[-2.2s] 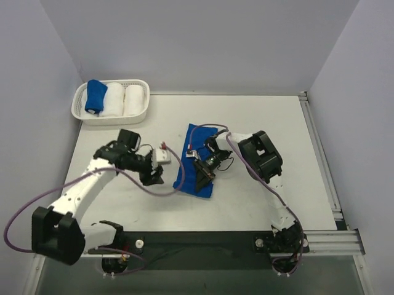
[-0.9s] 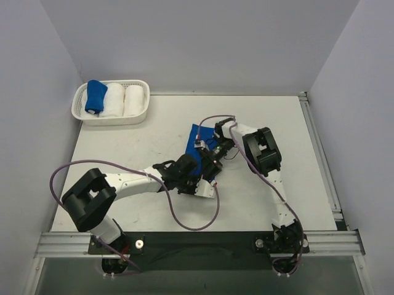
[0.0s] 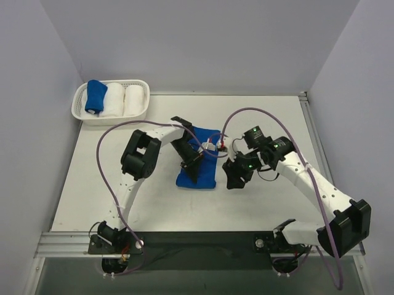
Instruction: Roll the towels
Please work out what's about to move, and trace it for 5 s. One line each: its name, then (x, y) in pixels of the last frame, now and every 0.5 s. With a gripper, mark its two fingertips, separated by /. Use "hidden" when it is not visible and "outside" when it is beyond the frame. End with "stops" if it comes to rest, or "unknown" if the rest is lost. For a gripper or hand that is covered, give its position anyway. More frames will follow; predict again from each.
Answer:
blue towel: (199, 159) (196, 163) (195, 164) (193, 165) (192, 167) (192, 169) (194, 170) (195, 170) (195, 171) (193, 171) (192, 170)
robot's left gripper: (196, 183)/(196, 183) (197, 189)/(197, 189) (197, 189)/(198, 189) (195, 189)/(197, 189) (165, 157)/(168, 158) (125, 135)/(140, 149) (165, 172)/(167, 193) (187, 179)/(184, 198) (187, 189)/(187, 192) (186, 190)/(186, 193) (186, 184)/(186, 186)
robot's right gripper: (229, 186)/(232, 180) (218, 188)/(221, 178) (201, 194)/(202, 183) (202, 191)/(202, 189) (199, 193)/(199, 190) (197, 192)/(197, 191) (195, 193)/(196, 193) (195, 193)/(196, 193) (195, 191)/(197, 191) (199, 180)/(204, 180) (223, 158)/(227, 157)

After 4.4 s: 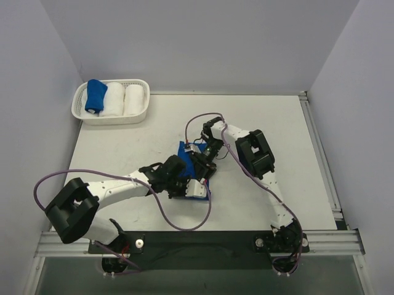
blue towel: (193, 171) (192, 170) (191, 168) (190, 170) (187, 171) (186, 174) (186, 181) (187, 183) (186, 183) (184, 180) (185, 178)
robot's left gripper: (186, 191)/(185, 195) (186, 186)/(186, 188) (186, 185)/(186, 185) (185, 186)/(185, 186) (181, 186)/(182, 185) (151, 151)/(152, 154) (146, 165)/(150, 179) (183, 181)/(180, 200) (183, 191)/(182, 196) (181, 190)/(180, 195) (183, 187)/(183, 190)
robot's right gripper: (198, 184)/(202, 184) (220, 155)/(224, 155) (210, 184)/(215, 175) (199, 195)/(200, 179) (195, 189)/(195, 187) (192, 191)/(192, 190) (192, 197)/(192, 197) (192, 198)/(193, 198) (192, 196)/(194, 196) (194, 186)/(199, 187) (225, 150)/(230, 149)

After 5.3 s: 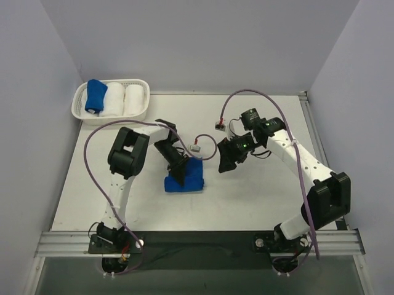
blue towel: (185, 176) (185, 176) (185, 175) (185, 175) (186, 180) (187, 186) (188, 189) (188, 190) (188, 187) stops
robot's left gripper: (183, 185)/(184, 186) (183, 184)/(184, 185) (184, 183)/(184, 184) (174, 169)/(174, 172) (134, 152)/(138, 159) (171, 179)/(169, 199) (183, 187)/(181, 197) (183, 191)/(182, 197) (183, 185)/(183, 187) stops
robot's right gripper: (221, 170)/(226, 165) (198, 190)/(200, 174) (191, 188)/(191, 178) (193, 184)/(193, 182) (192, 186)/(193, 185) (192, 195)/(192, 195) (193, 195)/(194, 195) (202, 176)/(206, 174) (218, 178)/(223, 170) (199, 194)/(201, 179) (197, 187)/(197, 185)

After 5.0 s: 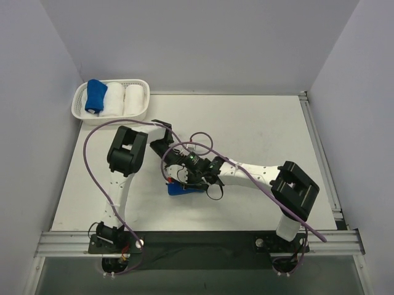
blue towel: (187, 186) (186, 183) (183, 185) (183, 184) (184, 182) (172, 161) (156, 137) (139, 116) (124, 97) stops
robot's left gripper: (181, 184)/(182, 185) (149, 151)/(152, 156) (164, 171)/(164, 192) (181, 174)/(177, 194) (183, 176)/(180, 187) (173, 169)/(174, 176) (140, 101)/(146, 103) (126, 88)/(133, 88) (121, 99)/(128, 98) (114, 98)/(131, 95) (98, 66)/(120, 66)
robot's right gripper: (197, 186)/(197, 186) (196, 186)/(196, 185) (192, 188)/(192, 187) (191, 187)/(191, 187) (191, 185)/(191, 185) (205, 169)/(212, 172) (225, 158)/(232, 162) (225, 160)/(233, 164) (226, 163)/(234, 167) (226, 162)/(235, 166) (231, 157)/(241, 157)

